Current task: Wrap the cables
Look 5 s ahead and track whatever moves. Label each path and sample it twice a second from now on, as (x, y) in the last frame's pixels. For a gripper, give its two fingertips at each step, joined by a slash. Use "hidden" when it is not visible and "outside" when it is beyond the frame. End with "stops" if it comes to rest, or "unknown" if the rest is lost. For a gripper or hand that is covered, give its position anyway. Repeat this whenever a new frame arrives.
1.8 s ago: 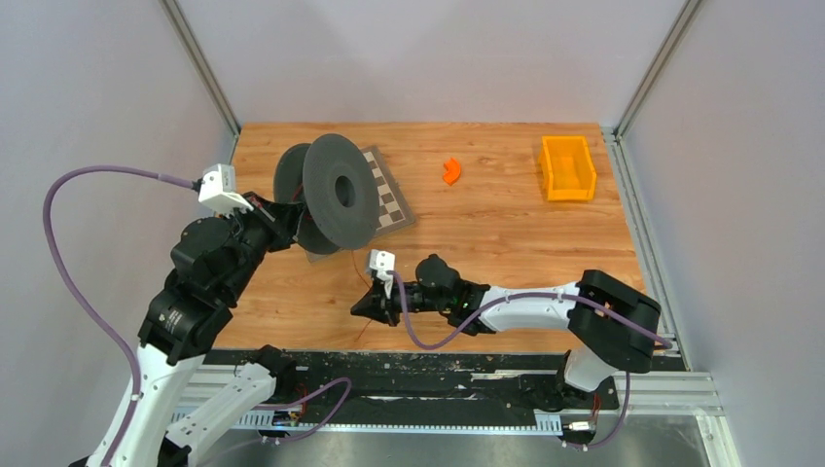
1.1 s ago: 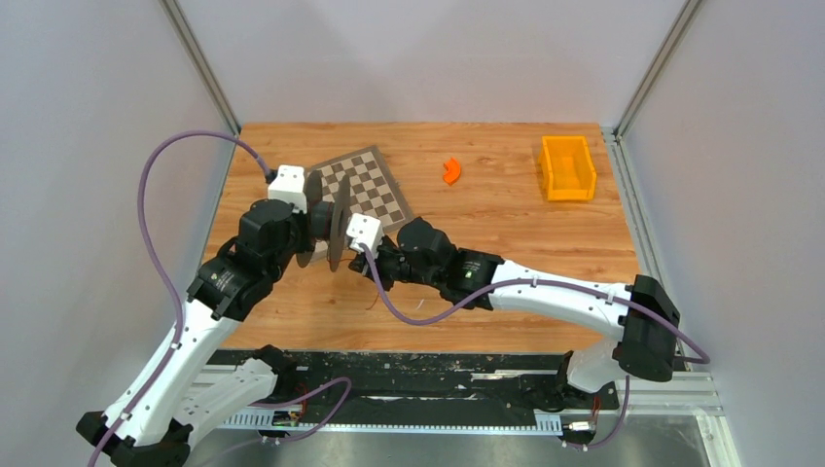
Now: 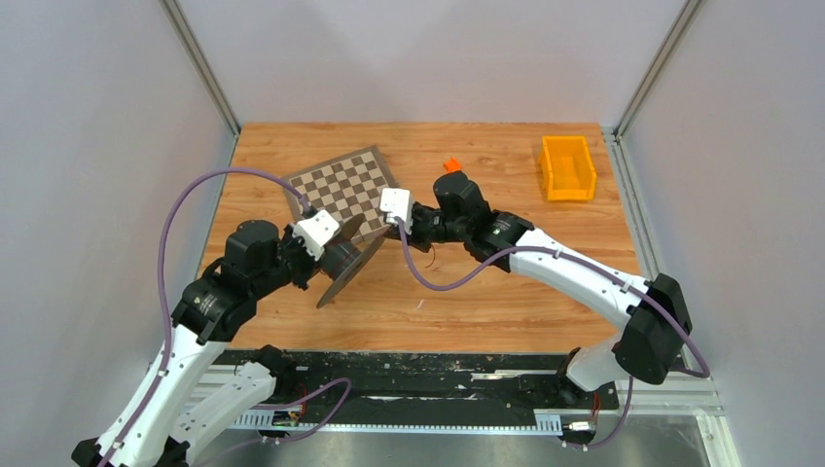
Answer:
dark grey cable spool: (343, 259) (353, 263) (363, 250) (369, 236) (372, 223) (374, 215) (371, 214) (372, 216) (375, 217) (384, 221) (395, 228)
thin red wire: (415, 246) (370, 248) (347, 236) (344, 228) hidden hidden hidden hidden hidden hidden hidden
robot's left gripper: (326, 253)/(326, 253) (335, 253)/(335, 253) (338, 242)/(338, 242) (343, 232)/(343, 232) (342, 220)/(342, 220) (343, 220)/(343, 220) (341, 223)/(341, 223) (344, 226)/(344, 226) (347, 226)/(347, 226) (354, 220)/(354, 220) (362, 224)/(362, 224)
robot's right gripper: (387, 234)/(387, 232) (399, 242)/(399, 241) (404, 245)/(405, 242) (405, 253)/(405, 251) (399, 259)/(399, 258) (394, 259)/(394, 259) (398, 246)/(398, 246) (399, 242)/(399, 241) (401, 239)/(401, 239) (418, 244)/(420, 242) (454, 235)/(460, 229)

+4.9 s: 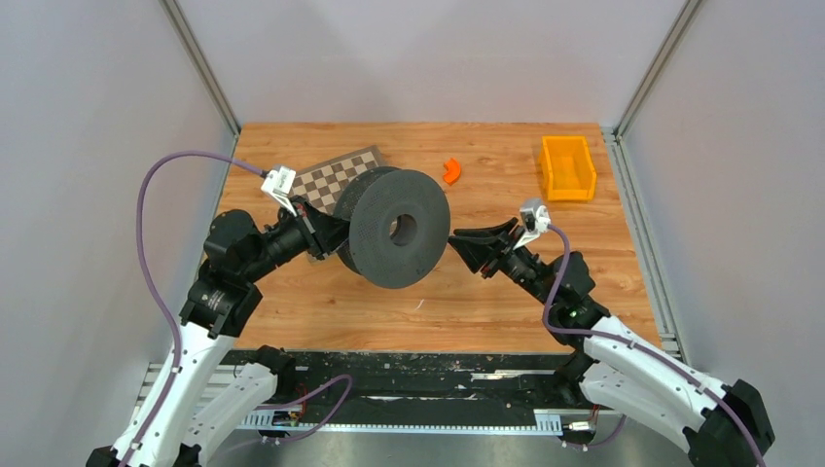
dark grey cable spool: (393, 226) (401, 236) (406, 242) (407, 246) (407, 247) (408, 247) (410, 244) (410, 239) stops
robot's left gripper: (361, 221)/(361, 221) (367, 228)/(367, 228) (373, 229)/(373, 229) stops
robot's right gripper: (448, 237)/(453, 232) (466, 221)/(475, 209) (466, 236)/(471, 215) (462, 231)/(468, 209) (454, 223)/(461, 201) (456, 222)/(461, 206) (450, 223)/(451, 222) (449, 224)/(450, 223) (450, 220)/(451, 219) (450, 221)/(453, 216) (456, 218)/(464, 206)

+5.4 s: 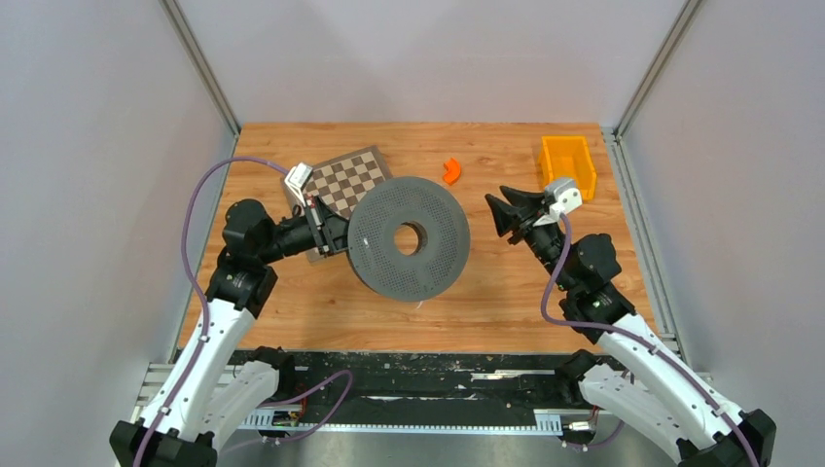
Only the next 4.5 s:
dark grey cable spool: (407, 239) (420, 227) (453, 227) (458, 223) (458, 223) (463, 222) (469, 224) (466, 230) stops
robot's left gripper: (376, 232)/(376, 232) (395, 224)/(395, 224) (434, 221)/(434, 221) (441, 218)/(443, 217) (432, 223)/(436, 221) (426, 219)/(430, 218) (434, 219)/(439, 218) (421, 228)/(428, 226) (396, 200)/(408, 199) (336, 200)/(368, 211)
robot's right gripper: (486, 195)/(499, 188) (508, 193)/(524, 186) (499, 204)/(515, 197) (483, 218)/(500, 211) (475, 227)/(492, 219) (476, 226)/(493, 218) (476, 226)/(495, 217) (478, 238)/(496, 229) (478, 248)/(510, 234) (505, 233)/(544, 230)

